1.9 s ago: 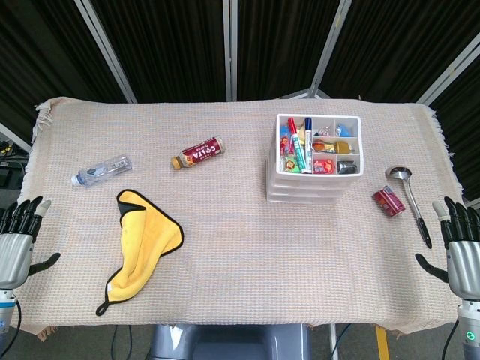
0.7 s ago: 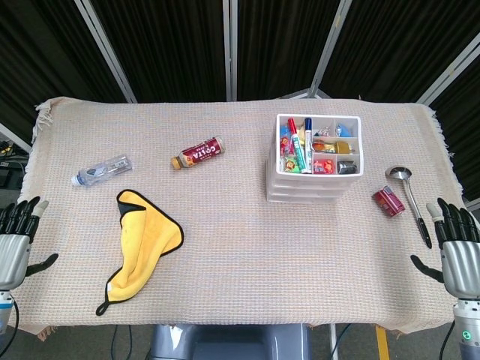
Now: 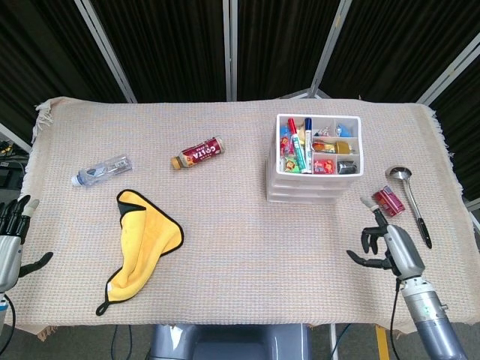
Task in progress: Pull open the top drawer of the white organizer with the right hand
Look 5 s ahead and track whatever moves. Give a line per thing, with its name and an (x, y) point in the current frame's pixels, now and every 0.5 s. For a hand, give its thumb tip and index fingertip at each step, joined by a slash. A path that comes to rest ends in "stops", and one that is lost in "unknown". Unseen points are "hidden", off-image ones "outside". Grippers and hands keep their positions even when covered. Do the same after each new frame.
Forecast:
white drawer organizer: (314, 157) (314, 157) (314, 157) (314, 157) (314, 157) (313, 156) (312, 156) (311, 157) (311, 161) (311, 162) (309, 169)
translucent top drawer: (315, 162) (315, 162) (315, 162) (315, 162) (314, 161) (313, 161) (312, 160) (311, 163) (309, 171) (307, 179) (304, 188)
left robot hand: (53, 253)/(38, 200) (48, 253)/(31, 200) stops
right robot hand: (347, 251)/(362, 197) (309, 247)/(322, 198) (294, 241)/(306, 196) (291, 231)/(305, 190) (288, 221)/(303, 185) (288, 214)/(301, 184) (286, 214)/(301, 184) (283, 217)/(299, 187) (278, 226)/(294, 192) (277, 236)/(291, 199) (279, 250)/(288, 209)

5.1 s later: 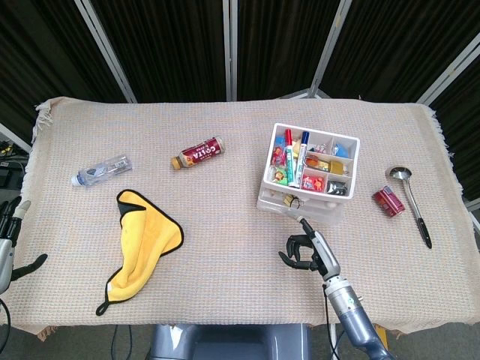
translucent top drawer: (304, 190) (304, 190) (304, 190) (304, 190) (303, 191) (301, 198) (298, 210) (296, 217) stops
white pom-pom with black ring: (299, 196) (299, 196) (299, 196) (299, 196) (297, 198) (296, 205) (294, 217) (293, 224) stops
right robot hand: (280, 253)/(287, 211) (281, 256)/(291, 211) (290, 256)/(298, 215) (313, 245)/(322, 210) (319, 241)/(328, 213) (317, 247)/(325, 221) (315, 259)/(324, 233) (316, 267)/(323, 241) (315, 271)/(323, 241) (313, 278)/(318, 236) (317, 261)/(331, 214)

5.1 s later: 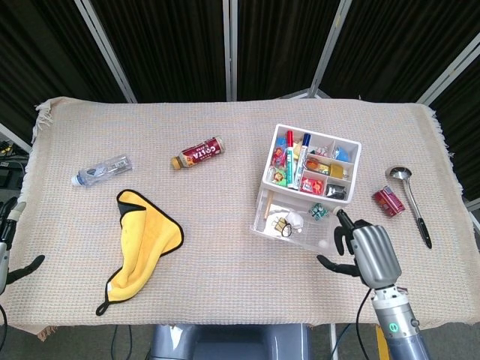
white pom-pom with black ring: (293, 223) (293, 223) (293, 223) (293, 223) (293, 223) (294, 222) (299, 221) (301, 223) hidden hidden (388, 199)
right robot hand: (318, 256)/(335, 209) (308, 241)/(306, 203) (301, 234)/(290, 199) (299, 232)/(288, 201) (294, 231)/(284, 206) (290, 225)/(285, 208) (293, 220)/(289, 209) (293, 221)/(289, 211) (291, 223)/(286, 213) (320, 206)/(317, 196) (381, 191)/(381, 181)

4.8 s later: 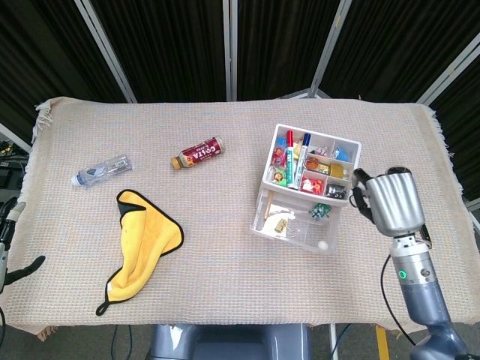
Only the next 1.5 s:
white pom-pom with black ring: (363, 196) (425, 202) (402, 224) (397, 234)
right robot hand: (355, 189)/(355, 178) (419, 194)/(420, 184) (413, 208)/(417, 189) (405, 226)/(419, 186)

